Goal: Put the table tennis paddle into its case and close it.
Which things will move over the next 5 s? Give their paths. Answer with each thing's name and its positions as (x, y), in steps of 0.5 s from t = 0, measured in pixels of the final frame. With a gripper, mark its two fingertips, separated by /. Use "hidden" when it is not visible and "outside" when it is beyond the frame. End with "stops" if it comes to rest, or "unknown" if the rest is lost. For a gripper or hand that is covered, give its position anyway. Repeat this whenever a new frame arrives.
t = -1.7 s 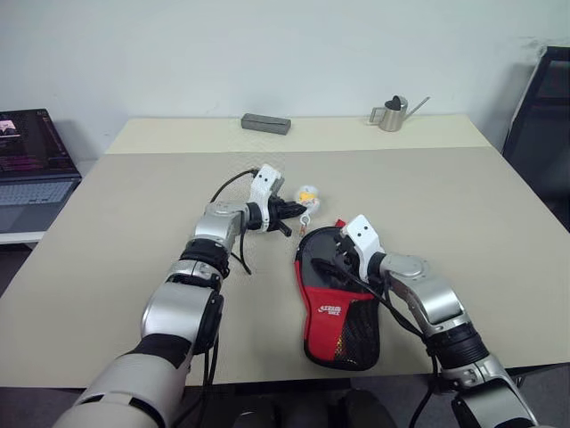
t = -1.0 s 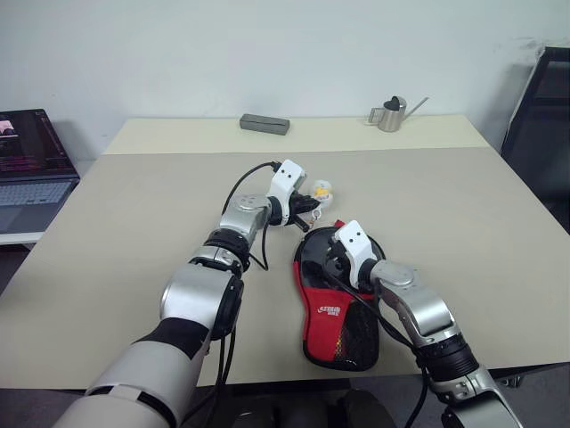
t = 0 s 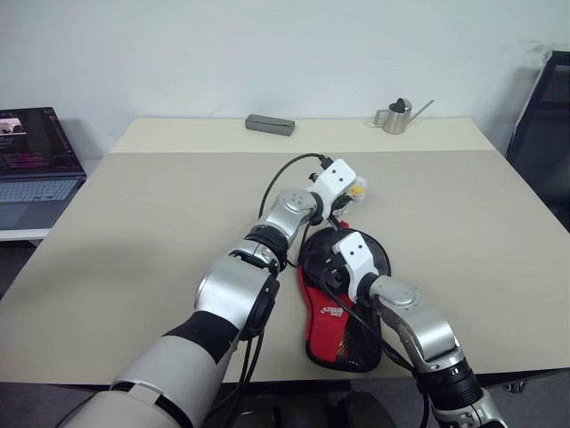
white plush keychain: (354, 189) (359, 202) (363, 214) (360, 217) (363, 217) (368, 217) stops
left gripper: (351, 195)/(353, 200) (352, 205)/(354, 211) (354, 215)/(355, 223) (310, 186)/(324, 197) (296, 197)/(311, 213) (294, 222)/(305, 245) (322, 240)/(330, 268) (348, 254)/(362, 281) (354, 259)/(363, 296) stops
right gripper: (310, 269)/(329, 251) (307, 270)/(326, 252) (305, 270)/(323, 252) (302, 270)/(320, 252) (322, 270)/(339, 248) (345, 269)/(362, 243) (387, 250)/(404, 222) (390, 253)/(407, 226) (388, 223)/(411, 198) (370, 206)/(395, 196) (356, 212)/(377, 205)

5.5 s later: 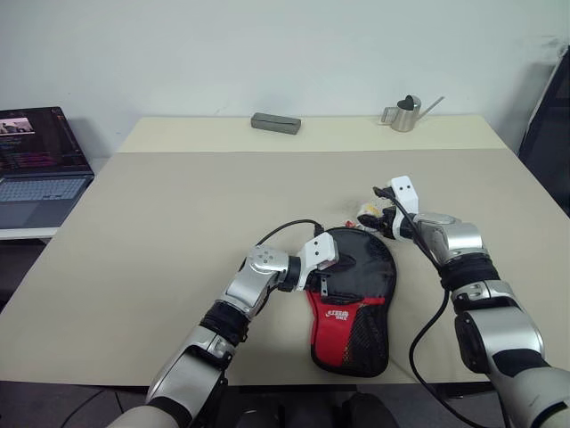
red and black paddle case: (350, 298) (349, 298) (348, 298) (352, 300) (356, 303) (359, 306) (359, 307) (358, 307) (355, 307) (352, 306) (346, 303)
white plush keychain: (370, 216) (372, 214) (403, 217) (411, 268) (420, 318) (420, 344) (409, 341) (411, 339) (413, 342) (411, 341) (405, 336)
left gripper: (356, 260)/(364, 298) (355, 260)/(363, 298) (354, 260)/(362, 297) (358, 263)/(366, 299) (361, 265)/(370, 301) (365, 266)/(373, 303) (365, 266)/(373, 304) (358, 257)/(367, 295) (347, 242)/(357, 279) (326, 233)/(336, 268) (307, 235)/(319, 268)
right gripper: (357, 218)/(370, 212) (360, 216)/(368, 212) (390, 219)/(396, 215) (401, 275)/(409, 264) (412, 331)/(421, 314) (413, 358)/(421, 335) (397, 356)/(408, 327) (391, 327)/(405, 297) (386, 279)/(401, 261) (379, 258)/(392, 247) (372, 252)/(379, 246)

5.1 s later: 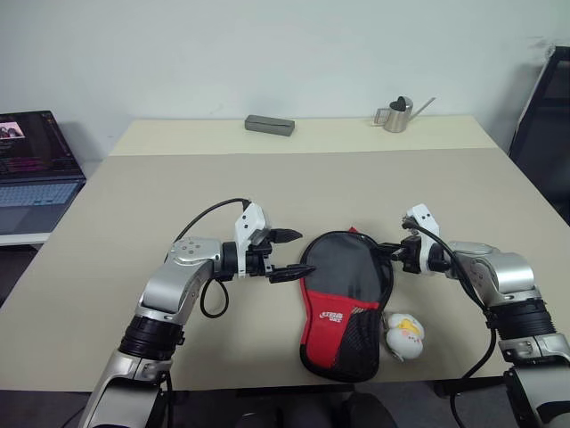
red and black paddle case: (345, 302) (337, 281) (336, 278) (339, 278) (343, 279) (344, 279) (344, 279) (343, 280) (344, 282) stops
white plush keychain: (404, 335) (401, 324) (400, 317) (403, 318) (406, 320) (407, 320) (406, 319) (406, 317) (415, 321) (415, 340) (416, 375)
left gripper: (303, 235)/(316, 267) (302, 236)/(317, 269) (305, 239)/(320, 272) (332, 237)/(342, 272) (351, 242)/(359, 277) (354, 248)/(362, 283) (353, 248)/(361, 283) (353, 249)/(361, 283) (352, 250)/(360, 285) (353, 252)/(361, 286) (355, 254)/(363, 288)
right gripper: (370, 251)/(377, 245) (353, 226)/(357, 222) (346, 226)/(352, 220) (361, 245)/(371, 235) (387, 288)/(396, 275) (394, 316)/(405, 297) (394, 329)/(408, 303) (394, 323)/(406, 303) (407, 325)/(414, 310) (410, 348)/(417, 329) (415, 387)/(418, 364)

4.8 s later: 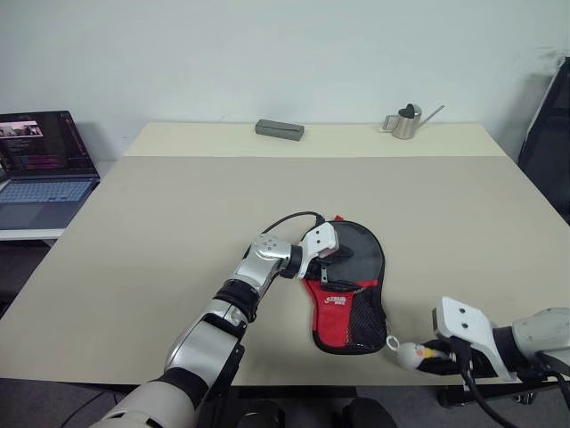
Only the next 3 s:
white plush keychain: (418, 356) (412, 405) (395, 414) (399, 343) (400, 322) (397, 316) (396, 315)
left gripper: (354, 253)/(362, 288) (355, 254)/(363, 289) (357, 255)/(364, 289) (358, 255)/(366, 290) (356, 255)/(365, 290) (318, 233)/(330, 267) (281, 226)/(297, 258)
right gripper: (416, 367)/(420, 346) (414, 416)/(413, 391) (399, 423)/(395, 397) (388, 355)/(388, 325) (389, 304)/(394, 281) (385, 256)/(394, 238) (382, 231)/(391, 215)

